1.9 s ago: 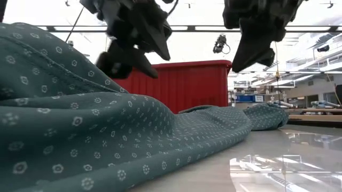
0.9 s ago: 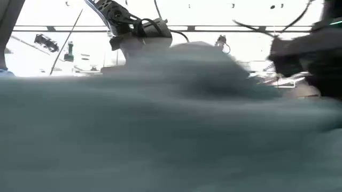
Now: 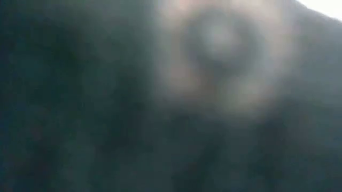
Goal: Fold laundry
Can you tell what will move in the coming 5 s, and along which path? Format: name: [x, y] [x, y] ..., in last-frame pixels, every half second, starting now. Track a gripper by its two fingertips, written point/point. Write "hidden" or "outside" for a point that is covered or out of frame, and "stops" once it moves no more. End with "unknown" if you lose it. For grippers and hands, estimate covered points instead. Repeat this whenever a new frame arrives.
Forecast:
green patterned garment: [171, 96] [171, 96] [171, 99] [171, 99] [171, 99] [181, 113] [185, 120] [171, 99] stops
robot's left gripper: [144, 113]/[146, 108] [140, 84]/[142, 78] [126, 83]/[128, 79] [142, 38]/[144, 31] [117, 49]/[116, 40] [109, 68]/[107, 56] [108, 73]/[108, 60] [99, 63]/[102, 51] [114, 67]/[118, 57] [154, 105]/[158, 99] [159, 113]/[163, 108]
robot's right gripper: [247, 118]/[247, 118] [183, 124]/[183, 124] [165, 96]/[165, 96] [168, 70]/[168, 70] [166, 57]/[166, 58] [237, 147]/[237, 147] [280, 137]/[280, 137] outside [243, 73]/[243, 73] [227, 106]/[227, 106] [186, 124]/[186, 124]

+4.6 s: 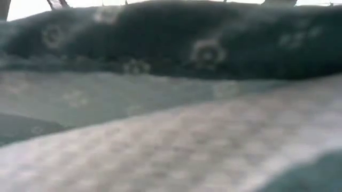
green patterned garment: [171, 99] [171, 96] [181, 113] [191, 129] [262, 129] [262, 129] [261, 130] [264, 127] [283, 93] [277, 107] [262, 120]
robot's left gripper: [155, 114]/[158, 108] [157, 110]/[160, 106] [171, 71]/[172, 61] [177, 131]/[182, 124] [169, 129]/[174, 123] [187, 56]/[185, 46] [228, 106]/[229, 93] [246, 162]/[257, 159] outside [237, 41]/[237, 41] [194, 95]/[198, 94]
robot's right gripper: [225, 114]/[225, 114] [193, 123]/[193, 123] [224, 87]/[224, 87] [252, 135]/[252, 135] [246, 120]/[247, 120] [309, 57]/[302, 71] outside outside outside [339, 38]/[338, 39] [294, 94]/[293, 101]

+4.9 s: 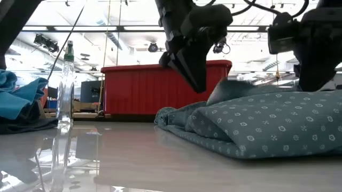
green patterned garment: [262, 120] [262, 121] [262, 123] [256, 132] [232, 135] [234, 133] [238, 141] [249, 106] [262, 90] [266, 102] [242, 100]
robot's left gripper: [198, 94]/[201, 93] [182, 79]/[187, 69] [273, 63]/[284, 43] [235, 133]/[245, 120] [197, 131]/[207, 109] [195, 29]/outside [216, 177]/[248, 186] [297, 48]/[299, 46] [233, 39]/[233, 38] [220, 69]/[220, 69] [214, 70]/[214, 70]
robot's right gripper: [300, 100]/[300, 105] outside/[332, 82] outside/[328, 124] [235, 98]/[238, 106] [288, 41]/[275, 64] outside outside outside outside [292, 84]/[292, 84] [259, 78]/[260, 78]

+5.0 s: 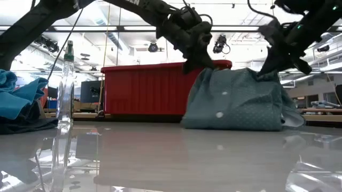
green patterned garment: [242, 100] [242, 104] [243, 108] [244, 113] [253, 114] [258, 115] [254, 117] [248, 117] [243, 117] stops
robot's left gripper: [214, 70]/[214, 70] [213, 89]/[215, 88] [214, 83]/[216, 80] [218, 114]/[221, 111] [221, 91]/[225, 88] [218, 72]/[224, 67] [205, 106]/[214, 102] [204, 97]/[212, 92] [199, 104]/[207, 99] [190, 89]/[198, 84] [186, 108]/[196, 103]
robot's right gripper: [259, 78]/[260, 78] [256, 93]/[264, 97] [250, 79]/[259, 83] [262, 123]/[269, 125] [284, 86]/[290, 94] [283, 78]/[284, 85] [259, 107]/[264, 109] [242, 75]/[246, 80] [254, 115]/[254, 116] [260, 93]/[260, 93] [285, 101]/[285, 101]

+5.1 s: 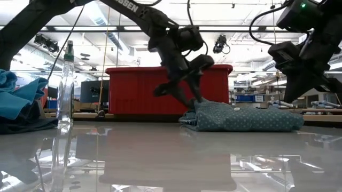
green patterned garment: [242, 117] [242, 117] [239, 116] [236, 114] [234, 114] [226, 114] [226, 116] [226, 116] [271, 119] [282, 120] [283, 119]
robot's left gripper: [189, 108]/[199, 103] [192, 117]/[195, 116] [197, 116]/[198, 116] [204, 97]/[204, 97] [197, 88]/[197, 88] [185, 96]/[185, 96] [177, 96]/[181, 95] [197, 96]/[204, 91] [225, 122]/[231, 117] [189, 76]/[199, 70] [52, 42]/[69, 39]
robot's right gripper: [286, 102]/[286, 102] [302, 110]/[303, 110] [277, 124]/[278, 124] [264, 128]/[264, 128] [271, 119]/[271, 119] [267, 114]/[267, 114] [262, 92]/[264, 94] [241, 112]/[242, 113] [298, 126]/[298, 126] [269, 62]/[272, 69] [229, 31]/[230, 58]

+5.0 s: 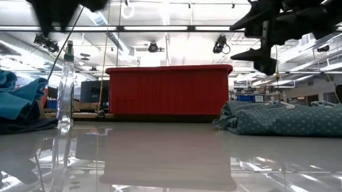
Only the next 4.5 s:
bright blue folded cloth: [3, 94] [49, 97] [96, 101] [116, 102] [116, 103] [116, 100] [150, 67] [223, 23] [291, 51] [298, 82]
dark navy folded cloth: [8, 122] [47, 123] [86, 124] [103, 125] [105, 125] [104, 124] [134, 95] [210, 52] [279, 80] [287, 100]
robot's left gripper: [52, 42]/[69, 39] outside [78, 122]/[92, 112] [75, 90]/[94, 77] [67, 132]/[97, 112] [100, 130]/[110, 121] [139, 91]/[139, 89] [198, 31]/[198, 29] [266, 54]/[267, 52] [256, 102]/[260, 97]
robot's right gripper: [229, 31]/[230, 58] [214, 46]/[218, 71] [214, 47]/[220, 70] [188, 59]/[196, 79] [145, 89]/[156, 106] [125, 113]/[137, 131] [148, 96]/[151, 99] [214, 45]/[216, 48] [289, 66]/[291, 69] [308, 95]/[321, 104]

